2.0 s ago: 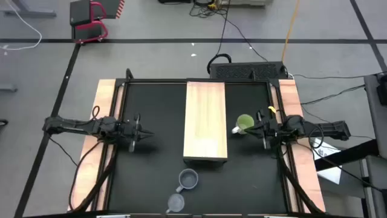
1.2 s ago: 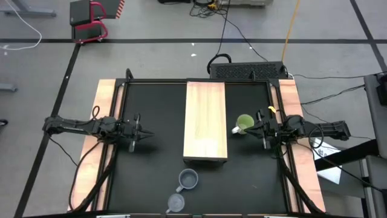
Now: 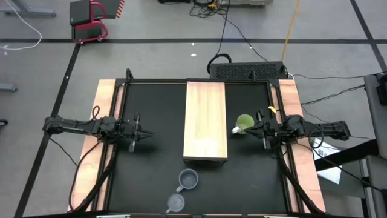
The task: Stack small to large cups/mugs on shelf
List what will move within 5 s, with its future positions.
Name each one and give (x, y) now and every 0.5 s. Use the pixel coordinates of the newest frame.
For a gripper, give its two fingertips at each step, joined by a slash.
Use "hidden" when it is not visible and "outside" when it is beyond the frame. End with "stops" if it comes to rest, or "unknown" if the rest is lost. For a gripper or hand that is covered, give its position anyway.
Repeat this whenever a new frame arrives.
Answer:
left gripper: (154, 133)/(154, 134) (154, 133)/(154, 134) (154, 133)/(154, 134) (154, 133)/(154, 134) (154, 133)/(154, 134) (154, 133)/(154, 134) (153, 133)/(153, 134) (152, 132)/(152, 133) (150, 139)/(149, 140) (157, 148)/(156, 150) (166, 159)/(165, 160)

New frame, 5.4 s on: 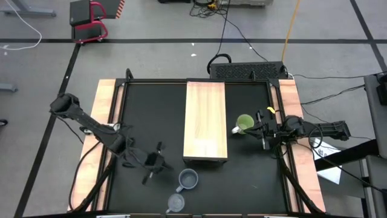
left gripper: (173, 168)/(172, 169) (177, 179)/(176, 180) (181, 190)/(180, 192) (184, 199)/(180, 203) (187, 203)/(175, 216) (184, 203)/(169, 217) (195, 209)/(178, 217) (204, 215)/(189, 217) stops

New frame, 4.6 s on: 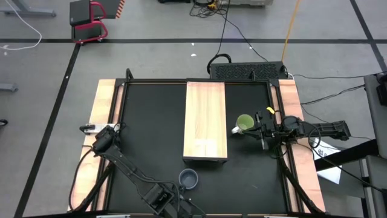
left gripper: (204, 214)/(190, 217) (204, 214)/(190, 217) (204, 214)/(190, 217) (204, 214)/(190, 217) (201, 212)/(187, 217) (193, 208)/(181, 216) (185, 205)/(176, 214) (180, 205)/(174, 212) (177, 207)/(173, 211) (174, 208)/(172, 210) (180, 203)/(179, 205)

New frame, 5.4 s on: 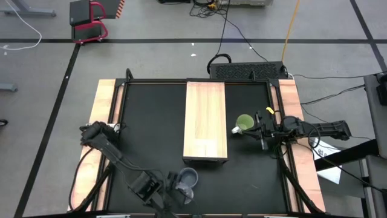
clear plastic mug: (184, 193) (185, 182) (181, 165) (169, 140) (150, 122) (143, 112) (150, 111) (167, 109) (187, 105) (194, 107) (194, 113)
left gripper: (187, 197)/(186, 199) (185, 189)/(183, 191) (178, 175)/(178, 177) (166, 150)/(166, 152) (149, 133)/(149, 135) (142, 122)/(142, 124) (146, 119)/(146, 121) (162, 116)/(162, 118) (182, 110)/(182, 112) (191, 111)/(190, 113) (193, 117)/(192, 119)

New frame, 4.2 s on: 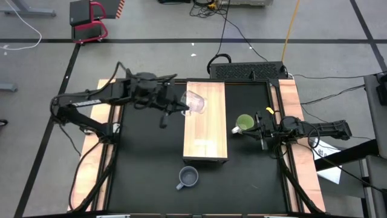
clear plastic mug: (193, 103) (194, 109) (194, 115) (191, 122) (193, 130) (193, 133) (193, 134) stops
left gripper: (189, 107)/(189, 109) (191, 113)/(191, 115) (193, 119)/(193, 121) (191, 128)/(191, 130) (193, 136)/(193, 138) (193, 139)/(192, 141) (192, 140)/(192, 142) (192, 142)/(191, 144) (191, 143)/(191, 145) (192, 143)/(191, 145) (194, 141)/(192, 147)

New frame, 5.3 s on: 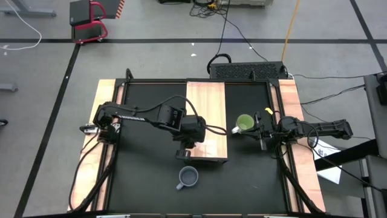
left gripper: (195, 139)/(192, 149) (198, 136)/(194, 148) (191, 150)/(183, 165) (184, 163)/(174, 179) (176, 151)/(168, 163) (169, 142)/(163, 150) (162, 141)/(159, 146) (156, 141)/(156, 143) (155, 148)/(154, 149) (156, 156)/(155, 157) (164, 164)/(163, 166)

